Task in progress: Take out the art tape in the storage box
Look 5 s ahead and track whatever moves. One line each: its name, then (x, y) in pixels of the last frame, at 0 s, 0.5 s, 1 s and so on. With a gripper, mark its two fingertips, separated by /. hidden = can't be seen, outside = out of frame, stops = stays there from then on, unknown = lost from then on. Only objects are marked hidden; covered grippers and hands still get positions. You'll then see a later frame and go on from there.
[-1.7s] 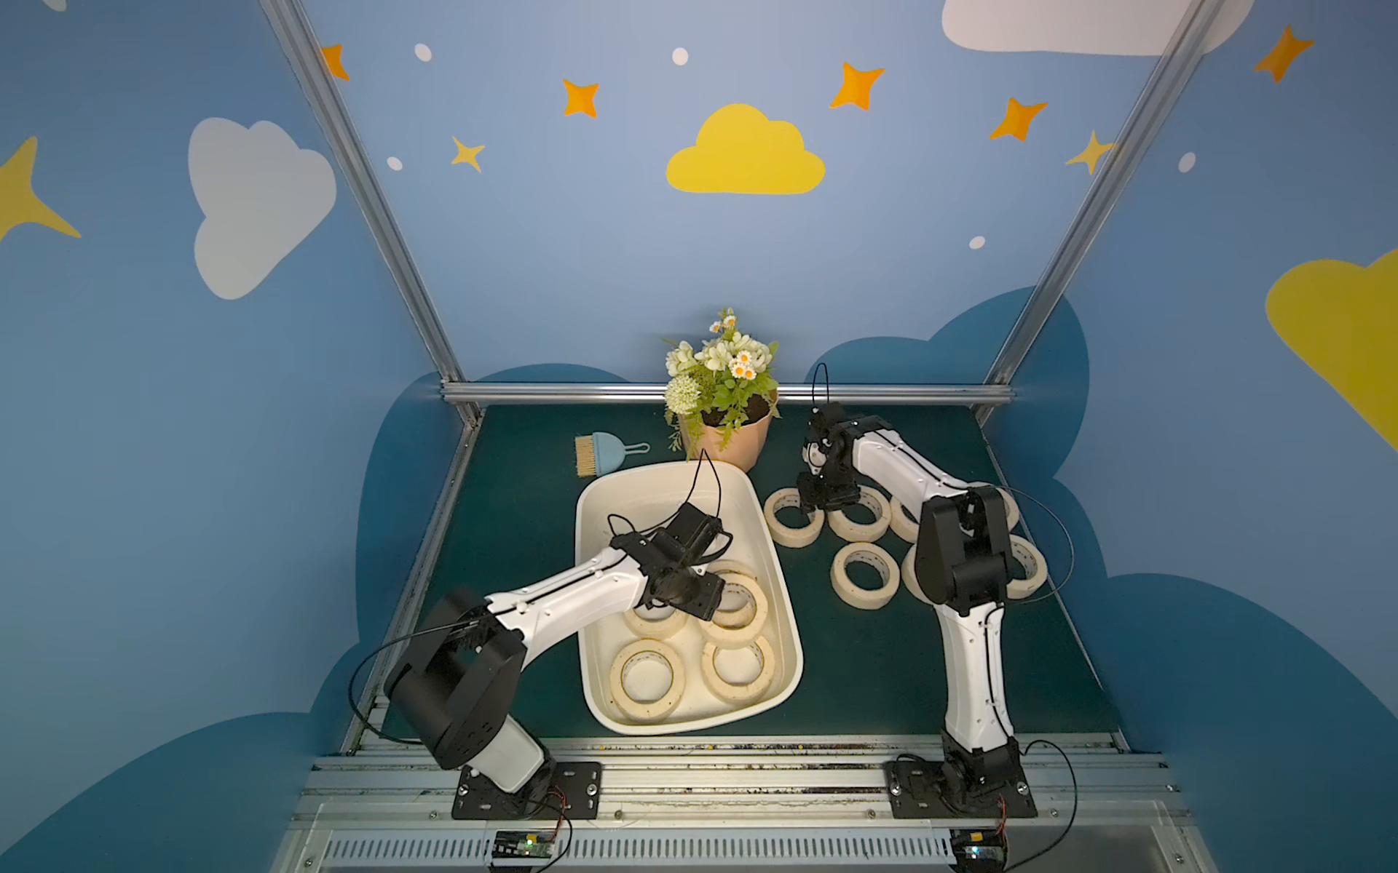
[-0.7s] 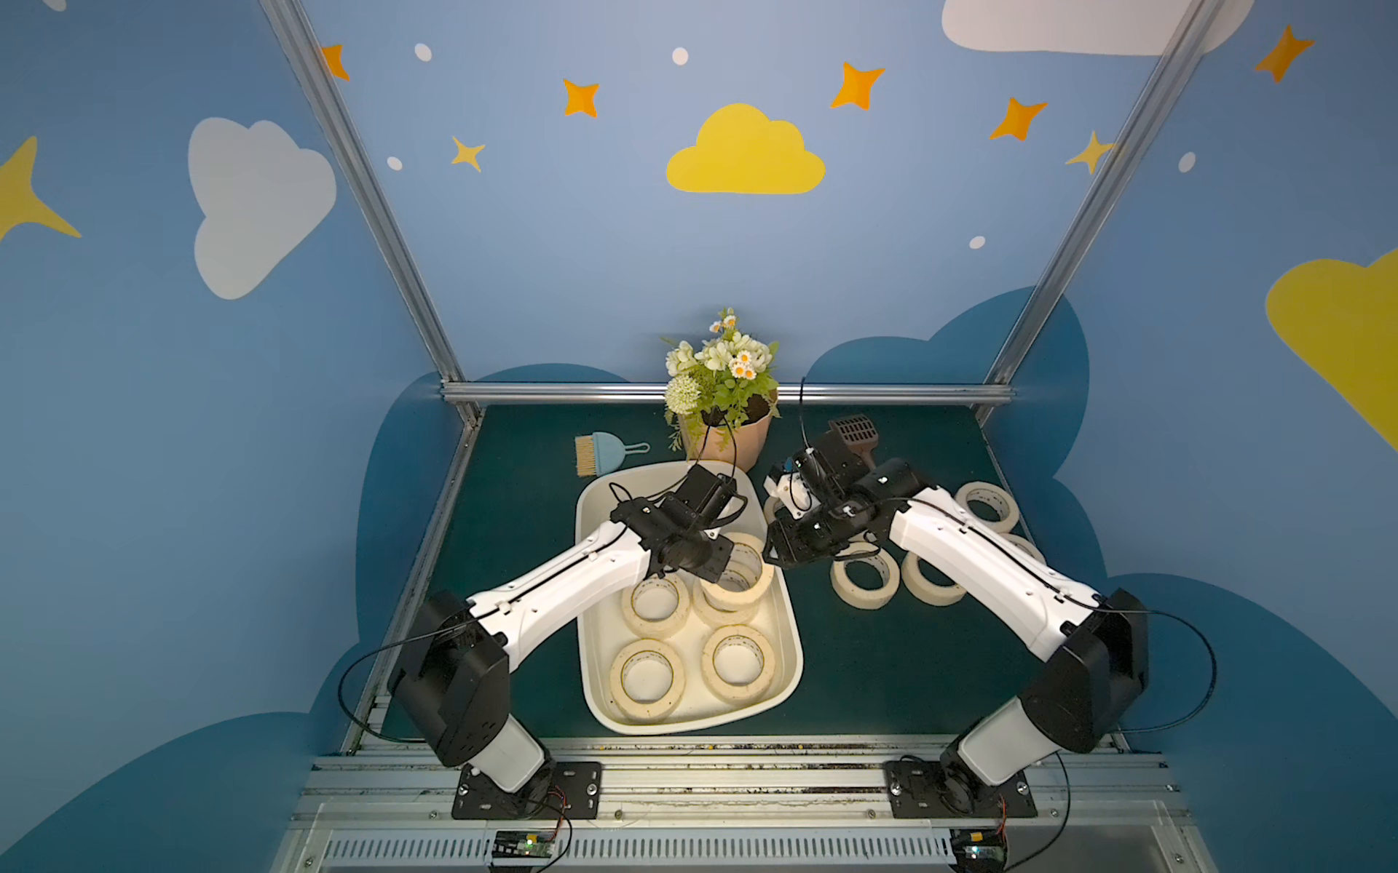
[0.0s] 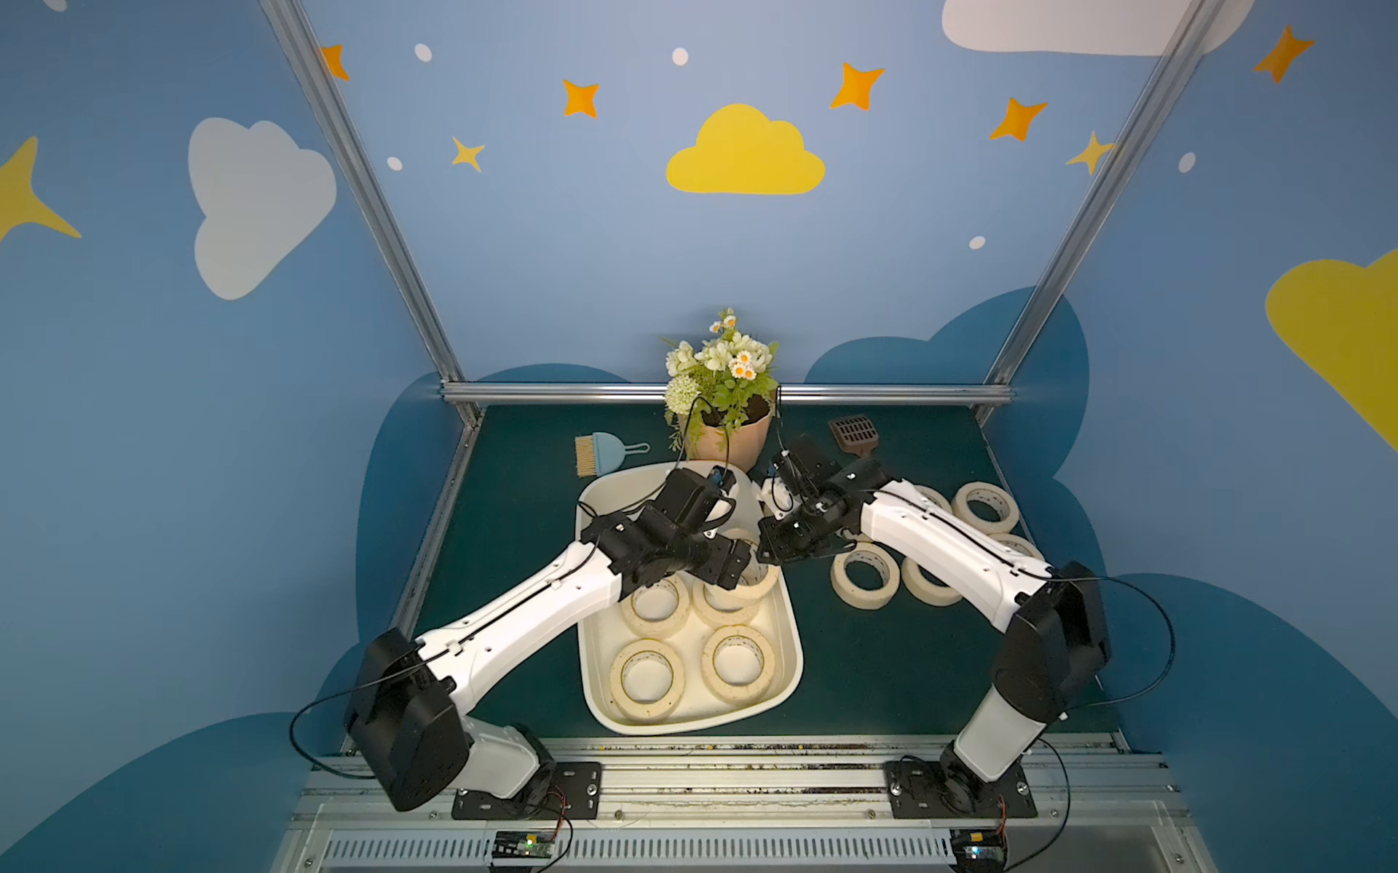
cream tape roll: (743, 570) (830, 546) (813, 574) (802, 574) stops
cream tape roll: (727, 591) (727, 591) (724, 593) (718, 595) (716, 596) (716, 596) (716, 587) (730, 563) (737, 563) (845, 568) (980, 615)
robot's left gripper: (699, 536)/(747, 559) (656, 552)/(707, 571) (669, 566)/(713, 581) (674, 564)/(717, 578) (683, 565)/(722, 581) (686, 564)/(715, 578) (692, 575)/(699, 579) (703, 548)/(711, 552) (695, 550)/(724, 565) (647, 551)/(698, 566) (621, 581)/(661, 583)
robot's right gripper: (760, 558)/(767, 557) (854, 527)/(863, 527) (830, 571)/(838, 569) (820, 566)/(828, 565) (815, 563)/(832, 561) (821, 555)/(841, 551) (808, 571)/(828, 566) (743, 559)/(769, 551) (749, 560)/(757, 558) (846, 562)/(856, 561) (1017, 631)/(1027, 639)

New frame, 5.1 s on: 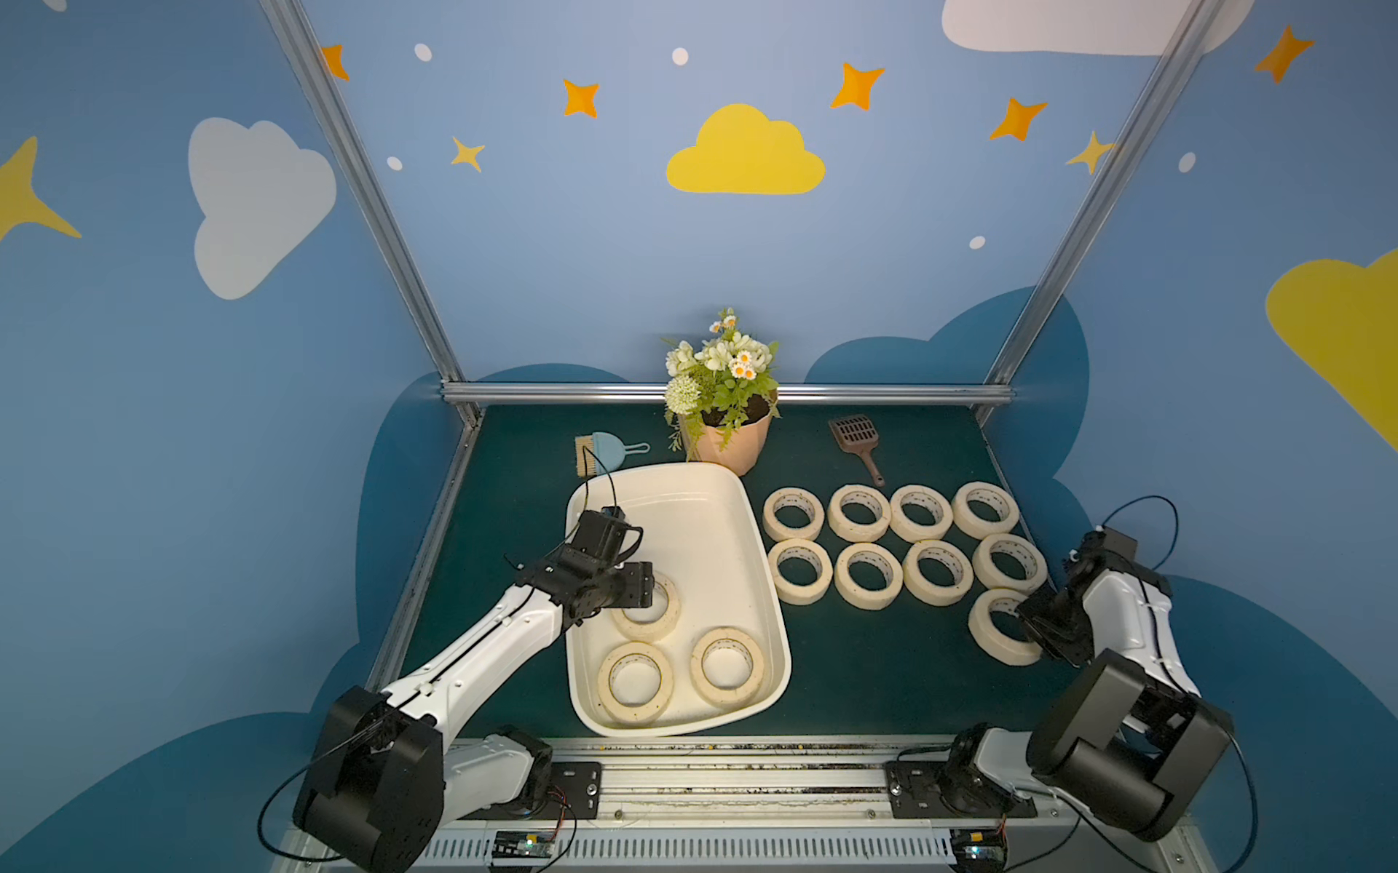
cream tape roll: (644, 605) (644, 605) (646, 601) (653, 582) (695, 563) (755, 563) (816, 563) (915, 622) (951, 630) stops
robot's left gripper: (611, 583)/(652, 583) (593, 584)/(634, 576) (599, 592)/(637, 585) (615, 598)/(624, 597) (668, 559)/(677, 560) (675, 564)/(692, 567) (668, 554)/(720, 570) (677, 589)/(716, 600) (682, 601)/(717, 610) (687, 609)/(716, 616) (683, 614)/(726, 626)
robot's right gripper: (1033, 643)/(1041, 652) (1051, 656)/(1059, 665) (991, 571)/(1028, 598) (836, 566)/(873, 566) (728, 562)/(754, 557) (728, 565)/(734, 564) (812, 558)/(821, 557) (954, 647)/(964, 653) (975, 645)/(983, 653) (958, 611)/(995, 639) (891, 590)/(932, 602)

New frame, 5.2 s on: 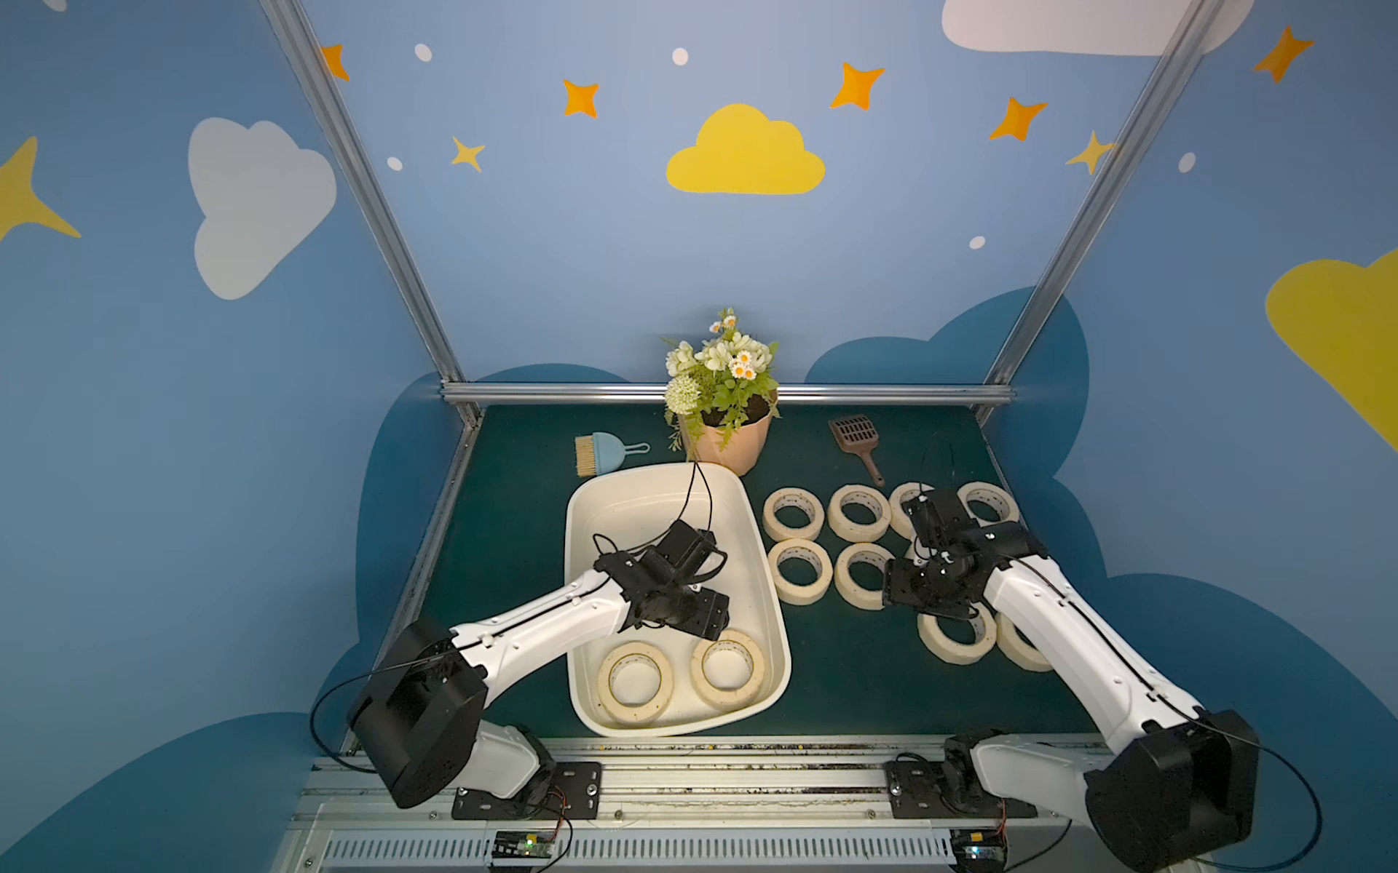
cream tape roll: (727, 666) (734, 657) (738, 618) (730, 615) (728, 610) (764, 599) (853, 617) (889, 645) stops
cream tape roll: (633, 681) (633, 681) (633, 681) (633, 681) (633, 681) (633, 681) (633, 681) (633, 682) (633, 684) (645, 683) (668, 679)
robot's left gripper: (688, 612)/(727, 624) (703, 646)/(716, 651) (710, 606)/(721, 610) (703, 603)/(715, 608) (697, 593)/(712, 599) (677, 574)/(732, 592) (602, 635)/(649, 638) (598, 649)/(646, 646) (604, 646)/(650, 641) (607, 659)/(651, 658) (665, 617)/(707, 620)
robot's right gripper: (883, 598)/(925, 607) (829, 616)/(867, 612) (772, 606)/(800, 602) (741, 600)/(763, 599) (743, 606)/(750, 605) (763, 580)/(771, 580) (901, 636)/(912, 637) (917, 648)/(927, 652) (900, 635)/(930, 645) (873, 602)/(904, 607) (871, 605)/(901, 609)

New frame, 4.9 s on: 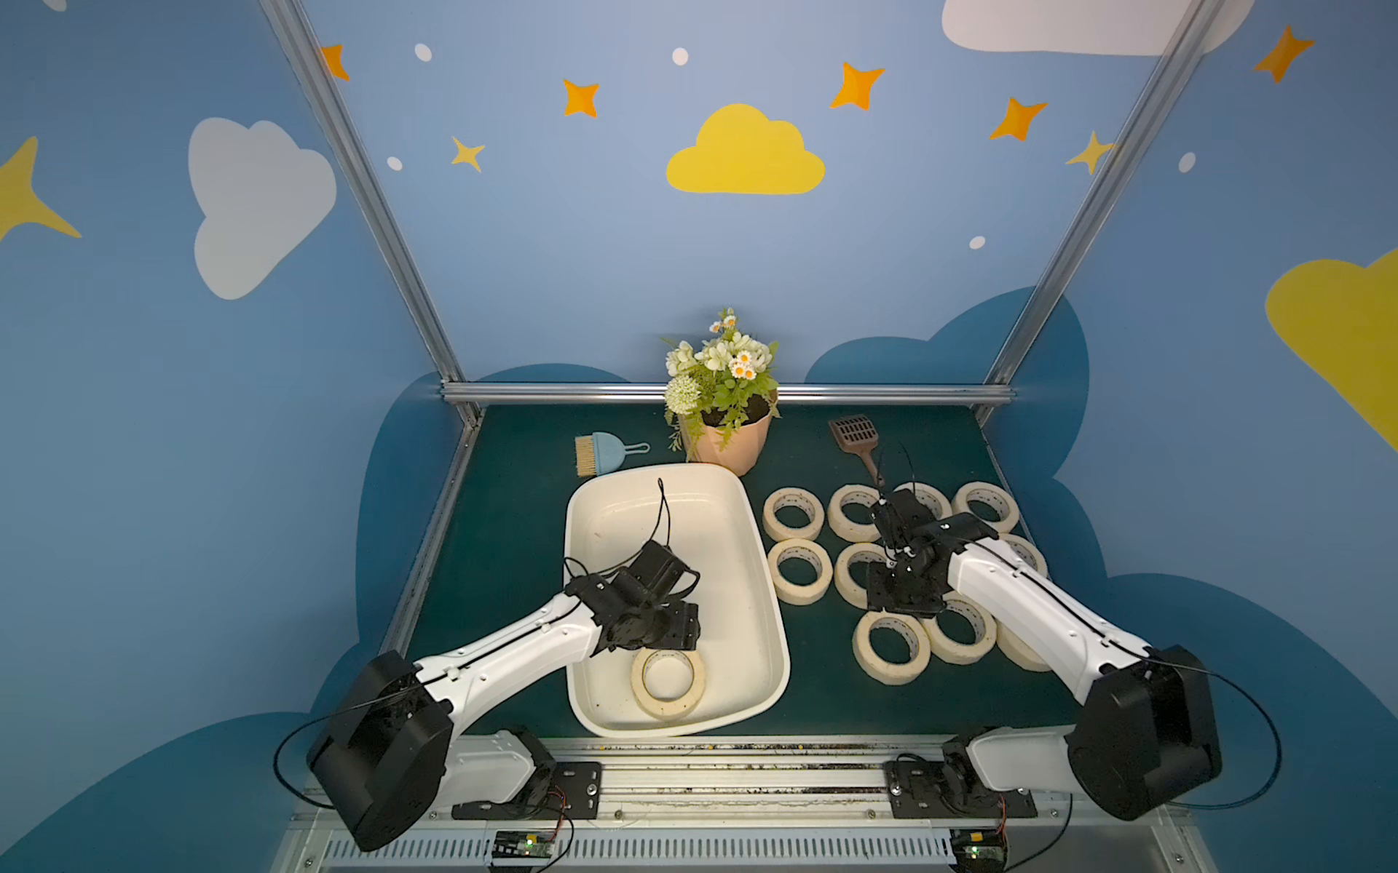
cream tape roll: (668, 679) (671, 674) (684, 646) (704, 606) (716, 593) (742, 597) (789, 626) (816, 643) stops
robot's left gripper: (656, 632)/(698, 633) (625, 664)/(666, 668) (660, 636)/(670, 638) (675, 604)/(686, 606) (675, 603)/(689, 605) (638, 570)/(694, 581) (611, 591)/(667, 596) (606, 590)/(662, 592) (595, 595)/(651, 596) (589, 573)/(644, 577) (597, 537)/(647, 542)
robot's right gripper: (872, 604)/(902, 609) (856, 609)/(886, 610) (786, 600)/(813, 594) (718, 603)/(743, 599) (728, 601)/(737, 600) (793, 568)/(803, 569) (884, 628)/(895, 630) (828, 643)/(838, 642) (824, 636)/(848, 635) (848, 575)/(903, 579) (880, 539)/(933, 544)

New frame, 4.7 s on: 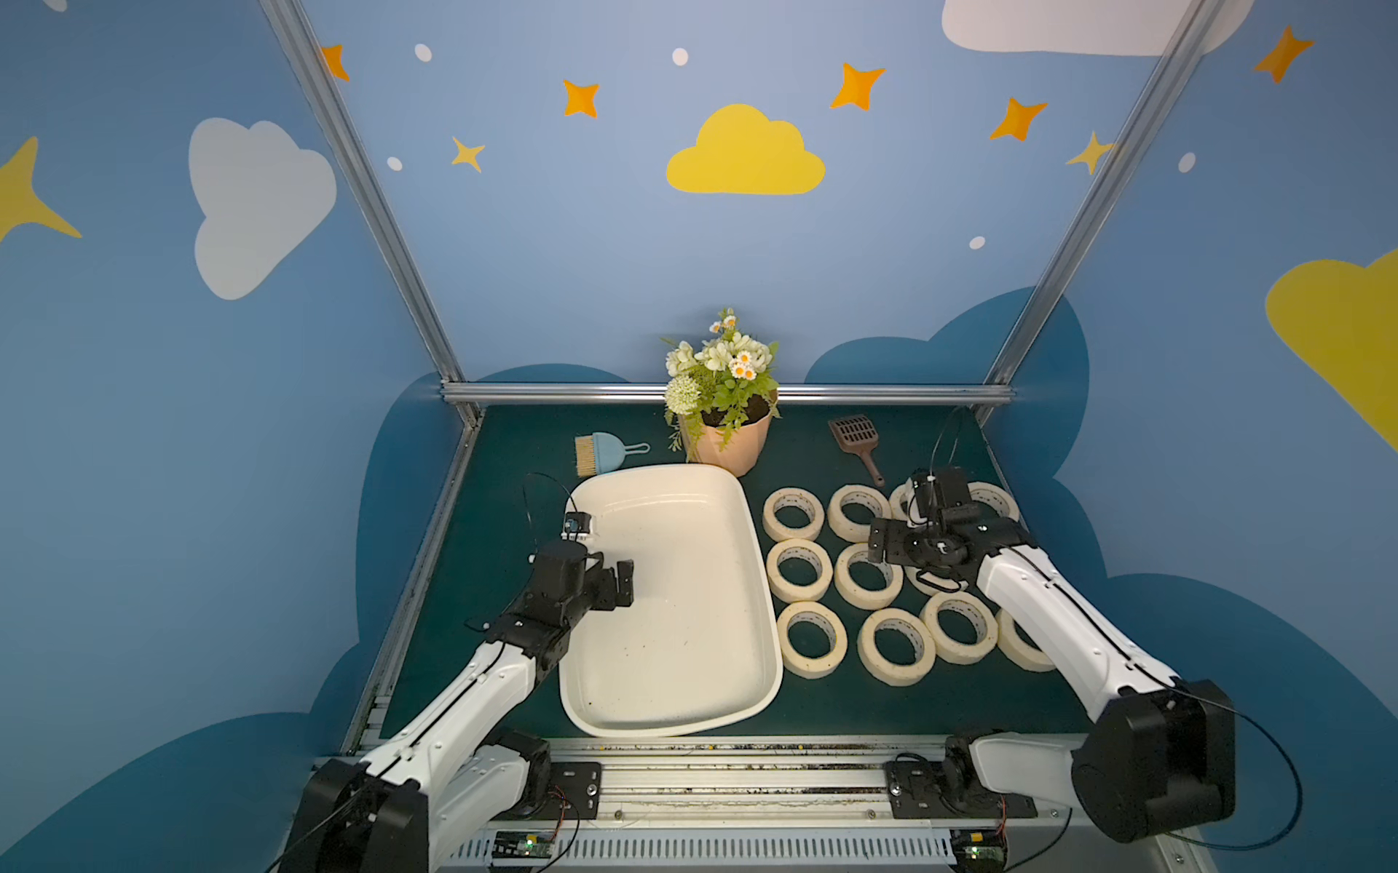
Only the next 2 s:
robot's left gripper: (579, 563)/(633, 565) (594, 528)/(645, 534) (561, 515)/(611, 520) stops
robot's right gripper: (870, 543)/(925, 550) (888, 538)/(940, 543) (893, 543)/(945, 548) (895, 525)/(948, 530) (894, 529)/(947, 533)

